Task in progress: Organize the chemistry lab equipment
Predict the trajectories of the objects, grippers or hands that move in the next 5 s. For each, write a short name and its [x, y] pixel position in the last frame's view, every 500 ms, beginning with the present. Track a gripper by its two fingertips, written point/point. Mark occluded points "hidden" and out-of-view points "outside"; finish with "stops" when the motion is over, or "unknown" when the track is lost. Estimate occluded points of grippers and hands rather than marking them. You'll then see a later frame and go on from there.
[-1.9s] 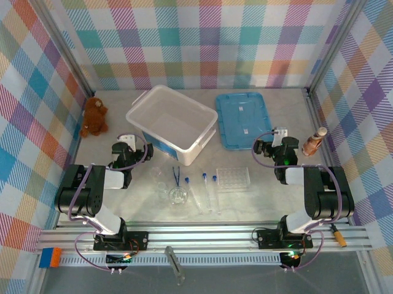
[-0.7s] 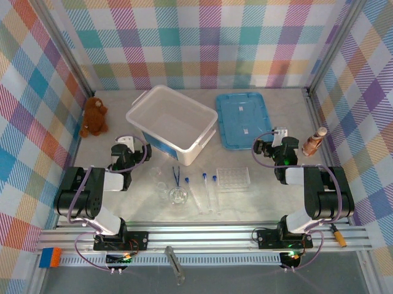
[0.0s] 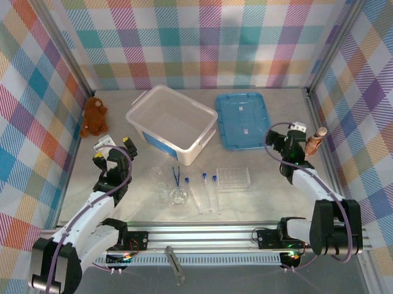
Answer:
blue-capped test tube: [217, 195] [217, 195] [217, 195] [217, 195] [217, 195] [217, 195] [216, 194] [216, 194] [221, 181] [227, 166] [229, 156]
robot's left gripper: [103, 152]/[124, 140] [119, 148]/[142, 141] [149, 153]/[166, 154] [152, 155]/[167, 157] [152, 155]/[167, 157] [153, 155]/[168, 157] [154, 155]/[169, 157] [156, 156]/[170, 158] [159, 156]/[172, 157] [179, 157]/[192, 159] [200, 160]/[211, 163]
robot's right gripper: [274, 133]/[295, 140] [260, 136]/[281, 143] [228, 174]/[245, 171] [214, 193]/[225, 190] [214, 196]/[221, 195] [214, 197]/[221, 196] [216, 196]/[221, 195] [216, 196]/[219, 195] [215, 187]/[218, 186] [226, 170]/[229, 170] [227, 152]/[230, 153]

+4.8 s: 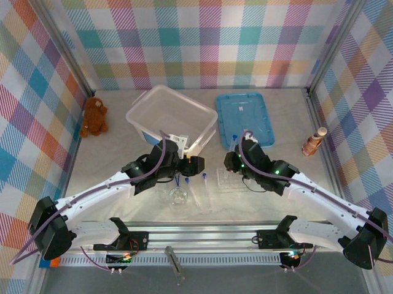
blue-capped test tube: [230, 157] [228, 153] [225, 149] [224, 148] [223, 147] [222, 146] [222, 147] [222, 148] [223, 149] [225, 153] [225, 153]
robot's left gripper: [193, 159]/[204, 162] [209, 160]/[218, 162] [216, 159]/[223, 159] [218, 159]/[225, 159] [220, 159]/[224, 159] [222, 160]/[223, 160] [222, 160]/[223, 160] [220, 163]/[221, 163] [219, 166]/[220, 166] stops
robot's right gripper: [228, 158]/[231, 159] [223, 151]/[225, 152] [221, 149]/[224, 151] [221, 146]/[224, 148] [220, 146]/[223, 147] [220, 145]/[222, 147] [222, 143]/[229, 148] [229, 136]/[237, 142] [226, 138]/[232, 144] [227, 137]/[231, 141] [228, 139]/[230, 141]

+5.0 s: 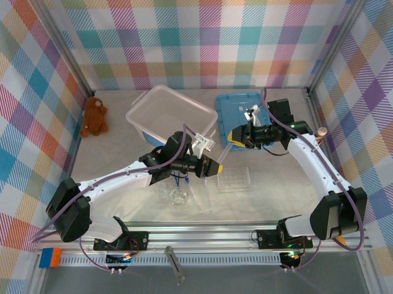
blue-capped test tube: [225, 153] [227, 154] [232, 162] [231, 166] hidden hidden hidden hidden hidden hidden hidden
robot's left gripper: [221, 168]/[222, 169] [217, 167]/[224, 172] [209, 157]/[222, 163] [190, 150]/[206, 156] [181, 153]/[198, 158] [178, 155]/[194, 159] [177, 154]/[194, 159] [177, 155]/[193, 160] [177, 156]/[193, 161] stops
robot's right gripper: [228, 139]/[230, 141] [231, 140]/[232, 141] [240, 145]/[242, 146] [229, 152]/[232, 152] [227, 152]/[230, 152] [222, 153]/[225, 152] [221, 153]/[224, 153] [221, 151]/[224, 151] [225, 154]/[228, 154] [226, 159]/[231, 158] [226, 158]/[242, 157]

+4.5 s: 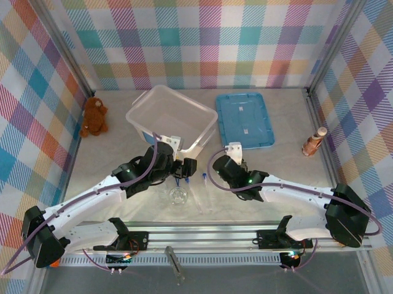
blue-capped test tube: [207, 192] [207, 192] [207, 192] [207, 192] [207, 192] [207, 192] [207, 192] [207, 192] [208, 192] [213, 185] [222, 166]
robot's left gripper: [179, 158]/[195, 162] [180, 157]/[196, 161] [181, 156]/[197, 160] [172, 157]/[189, 161] [161, 157]/[178, 160] [159, 158]/[176, 160] [157, 159]/[175, 160] [157, 159]/[174, 160] [161, 158]/[178, 160] [165, 157]/[182, 158] [184, 157]/[198, 159]
robot's right gripper: [226, 158]/[231, 158] [226, 158]/[242, 157] [222, 156]/[243, 154] [215, 170]/[227, 167] [202, 181]/[213, 179] [201, 184]/[210, 182] [200, 183]/[208, 181] [203, 184]/[207, 183] [207, 184]/[209, 183] [209, 176]/[211, 175] [217, 153]/[221, 153]

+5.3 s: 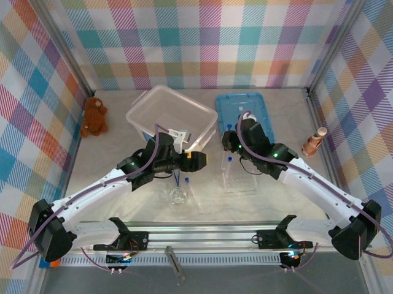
blue-capped test tube: [226, 148] [221, 146] [218, 144] [217, 145] [218, 146] [218, 146] [220, 147] [221, 147] stops
robot's left gripper: [194, 156]/[207, 158] [211, 155]/[220, 155] [216, 154]/[223, 153] [218, 155]/[223, 154] [220, 155]/[221, 155] [219, 156]/[220, 157] [218, 157]/[219, 158] [217, 161]/[218, 162] [217, 162]/[218, 163] stops
robot's right gripper: [225, 136]/[228, 137] [221, 134]/[224, 135] [218, 132]/[221, 133] [218, 133]/[221, 134] [219, 133]/[221, 135] [220, 132]/[228, 136] [229, 126]/[237, 130] [224, 135]/[230, 138] [223, 135]/[227, 137] [223, 138]/[226, 140] [222, 140]/[224, 141]

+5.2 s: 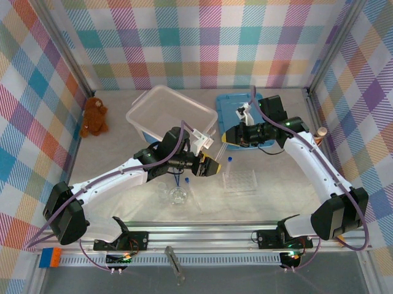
blue-capped test tube: [221, 151] [231, 151] [248, 158] [250, 164] [245, 167] [241, 169] [238, 169] [238, 170] [239, 171] [239, 171] hidden
robot's left gripper: [214, 162]/[220, 167] [207, 153]/[216, 160] [200, 151]/[211, 157] [197, 151]/[209, 156] [195, 153]/[208, 157] [194, 154]/[207, 158] [194, 154]/[206, 158] [194, 153]/[207, 157] [195, 154]/[207, 157] [195, 154]/[207, 157] [188, 157]/[201, 160]
robot's right gripper: [223, 140]/[225, 140] [236, 135]/[238, 136] [252, 144]/[255, 144] [252, 153]/[255, 153] [247, 157]/[250, 157] [243, 158]/[246, 158] [240, 157]/[243, 157] [241, 157]/[244, 157] [241, 160]/[247, 160] [239, 161]/[248, 160] [223, 156]/[234, 154]

